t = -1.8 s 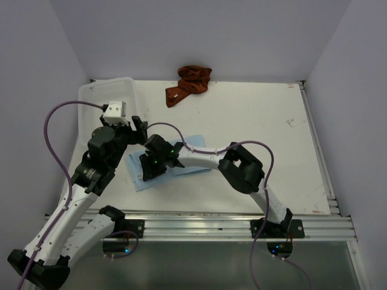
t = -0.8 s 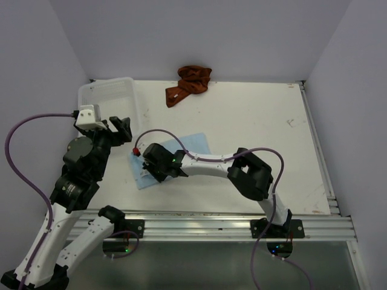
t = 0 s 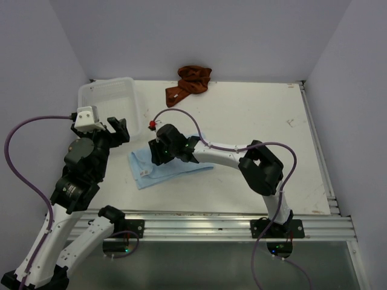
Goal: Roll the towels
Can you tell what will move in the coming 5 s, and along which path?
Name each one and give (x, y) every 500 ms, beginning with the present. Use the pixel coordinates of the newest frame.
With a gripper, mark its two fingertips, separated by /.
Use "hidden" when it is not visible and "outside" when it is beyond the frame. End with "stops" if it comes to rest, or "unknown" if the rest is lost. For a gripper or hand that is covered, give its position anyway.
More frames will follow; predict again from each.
robot's left gripper: (103, 122)/(124, 119) (104, 123)/(125, 120) (104, 124)/(126, 121) (104, 124)/(125, 121) (104, 124)/(126, 121) (104, 124)/(126, 121) (104, 124)/(126, 121) (115, 126)/(136, 124) (154, 138)/(170, 139) (171, 131)/(187, 131) (182, 130)/(198, 131)
robot's right gripper: (153, 161)/(159, 158) (150, 167)/(156, 164) (150, 163)/(150, 162) (147, 158)/(147, 158) (148, 159)/(148, 159) (142, 154)/(143, 154) (140, 172)/(144, 169) (166, 157)/(171, 156) (210, 154)/(216, 154) (210, 161)/(217, 162) (210, 164)/(213, 165)

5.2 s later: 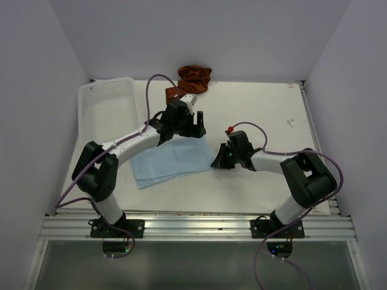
light blue towel: (171, 161) (177, 164) (180, 164) (180, 164) (180, 164) (182, 164) (185, 163) stops
robot's left gripper: (190, 130)/(205, 132) (202, 140)/(217, 143) (208, 141)/(222, 145) (212, 142)/(222, 144) (209, 142)/(218, 144) (210, 143)/(219, 146) (215, 143)/(216, 143) (220, 143)/(221, 143) (221, 137)/(222, 137) (217, 139)/(218, 139) (216, 138)/(216, 138)
robot's right gripper: (212, 166)/(212, 166) (217, 170)/(217, 170) (220, 171)/(220, 171) (220, 171)/(220, 171) (220, 172)/(220, 172) (221, 172)/(221, 172) (223, 171)/(223, 171) (230, 169)/(230, 169) (230, 166)/(230, 166) (229, 166)/(229, 166) (223, 169)/(223, 169)

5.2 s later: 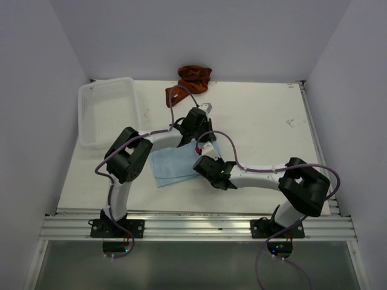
robot's left gripper: (214, 139)/(215, 139) (212, 140)/(212, 140) (211, 140)/(211, 140) (211, 140)/(211, 140) (211, 140)/(211, 140) (210, 140)/(211, 140) (209, 139)/(210, 140) (205, 134)/(211, 135) (204, 128)/(212, 128) (208, 130)/(216, 130) (209, 133)/(216, 133)
robot's right gripper: (222, 169)/(222, 169) (218, 170)/(218, 170) (217, 168)/(222, 167) (221, 155)/(227, 155) (222, 155)/(226, 156) (216, 159)/(222, 161) (215, 161)/(217, 162) (219, 161)/(221, 161) (223, 159)/(225, 159) stops

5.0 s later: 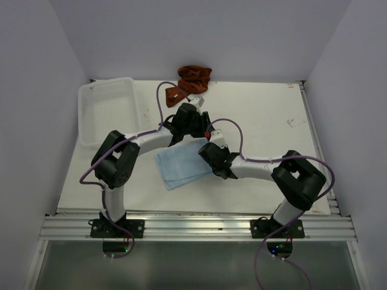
robot's left gripper: (209, 133)/(216, 133) (211, 139)/(217, 139) (211, 141)/(215, 141) (209, 148)/(209, 148) (208, 148)/(208, 148) (208, 148)/(208, 148) (208, 147)/(208, 147) (208, 147)/(208, 147) (213, 132)/(213, 132) (211, 137)/(211, 137) (209, 140)/(209, 140)
robot's right gripper: (225, 158)/(226, 157) (224, 158)/(226, 157) (223, 157)/(224, 157) (221, 157)/(223, 157) (219, 158)/(223, 156) (217, 155)/(227, 153) (216, 155)/(225, 156) (219, 157)/(221, 157) (218, 159)/(227, 158) (219, 158)/(230, 157) (222, 153)/(231, 154)

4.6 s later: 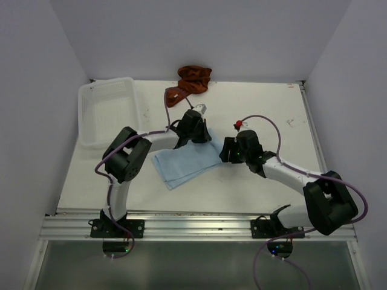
robot's left gripper: (210, 139)/(210, 139) (209, 140)/(209, 140) (208, 139)/(208, 139) (206, 138)/(206, 138) (205, 138)/(205, 138) (204, 138)/(204, 138) (202, 138)/(204, 138) (197, 136)/(200, 136) (202, 131)/(206, 130) (206, 135)/(211, 135) (206, 135)/(211, 135)
robot's right gripper: (220, 155)/(231, 155) (220, 155)/(229, 155) (218, 157)/(227, 158) (220, 154)/(230, 156) (221, 149)/(227, 151) (220, 153)/(222, 153) stops

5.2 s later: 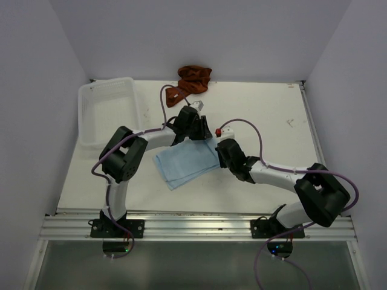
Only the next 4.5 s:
light blue towel: (187, 159) (186, 159) (184, 160) (182, 161) (181, 161) stops
robot's left gripper: (205, 136)/(211, 136) (205, 137)/(211, 137) (203, 138)/(208, 137) (196, 134)/(201, 133) (196, 132)/(202, 131) (196, 138)/(202, 138) (196, 144)/(201, 143) (199, 138)/(204, 138) (203, 146)/(207, 145) (199, 148)/(203, 148)
robot's right gripper: (222, 156)/(222, 156) (219, 159)/(219, 159) (215, 160)/(215, 160) (209, 161)/(210, 161) (205, 162)/(205, 162) (202, 160)/(202, 160) stops

